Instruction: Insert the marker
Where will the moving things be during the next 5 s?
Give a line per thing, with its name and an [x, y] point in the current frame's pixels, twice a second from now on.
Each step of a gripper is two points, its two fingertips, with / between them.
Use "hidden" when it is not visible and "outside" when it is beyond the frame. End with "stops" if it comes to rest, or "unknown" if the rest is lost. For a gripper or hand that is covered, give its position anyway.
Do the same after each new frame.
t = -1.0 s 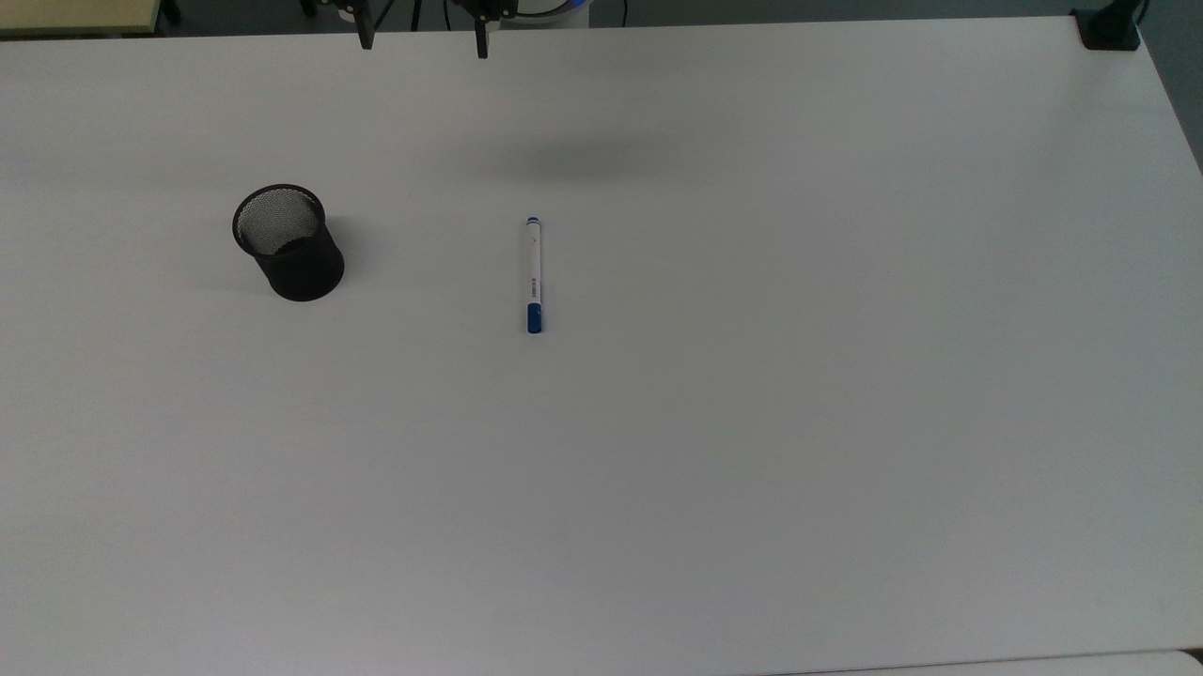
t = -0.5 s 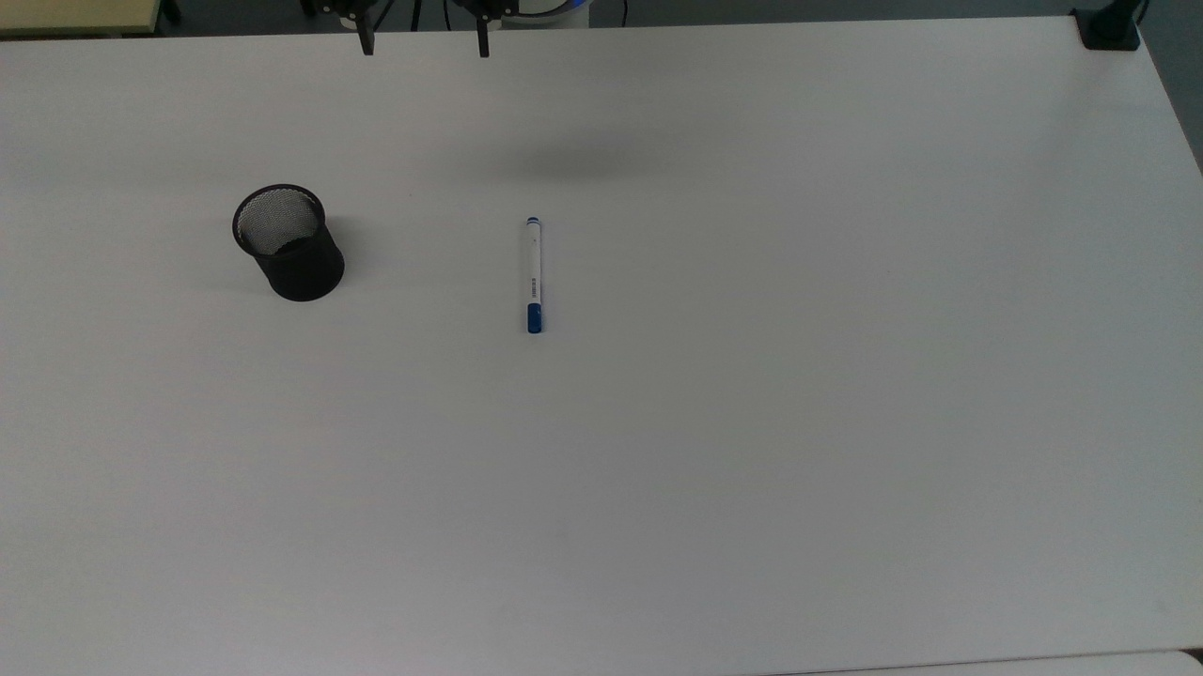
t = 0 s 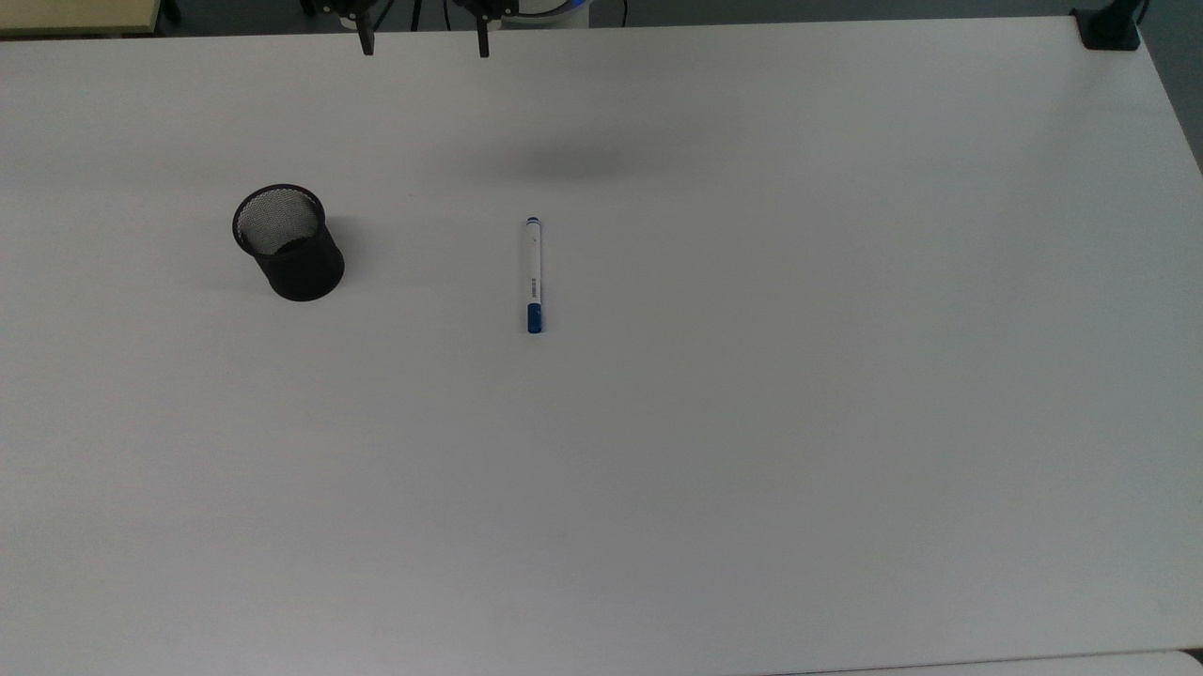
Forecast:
white marker with blue cap: [534, 274] [534, 274] [534, 274] [534, 274] [536, 274] [545, 274] [545, 274] [538, 276] [488, 245] [384, 188] [288, 189]
gripper: [375, 51]/[481, 54] [388, 99]/[489, 96] [458, 224]/[548, 223] [490, 274]/[574, 270] [513, 312]/[585, 310] [534, 324]/[565, 323] [541, 325]/[554, 325] [532, 326]/[546, 326] [483, 294]/[499, 295] [358, 218]/[375, 221] [256, 214]/[273, 218]

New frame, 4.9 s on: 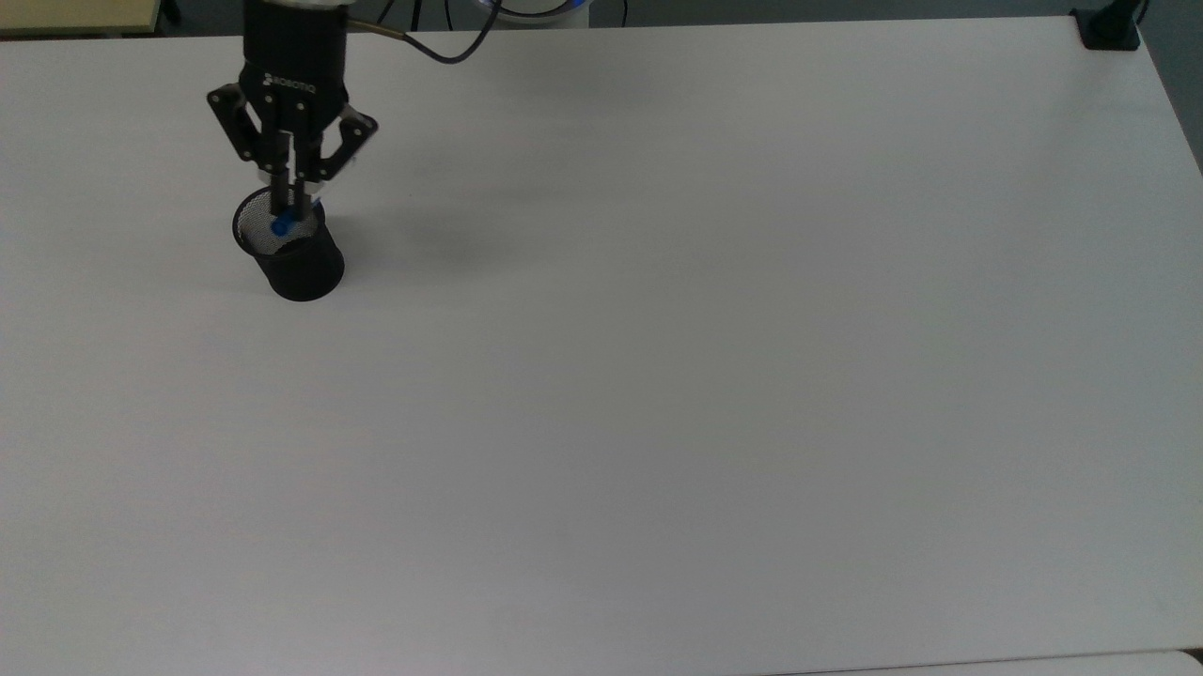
white marker with blue cap: [314, 192] [224, 184] [233, 212] [252, 231] [266, 235] [278, 240] stops
gripper: [281, 217]/[298, 221] [181, 196]/[199, 201] [195, 222]/[212, 227] [222, 251]/[238, 255] [242, 253]/[258, 257] [234, 250]/[266, 258] [211, 235]/[274, 252] [173, 190]/[270, 218] [193, 126]/[294, 154] [281, 34]/[384, 53] [375, 25]/[477, 41]

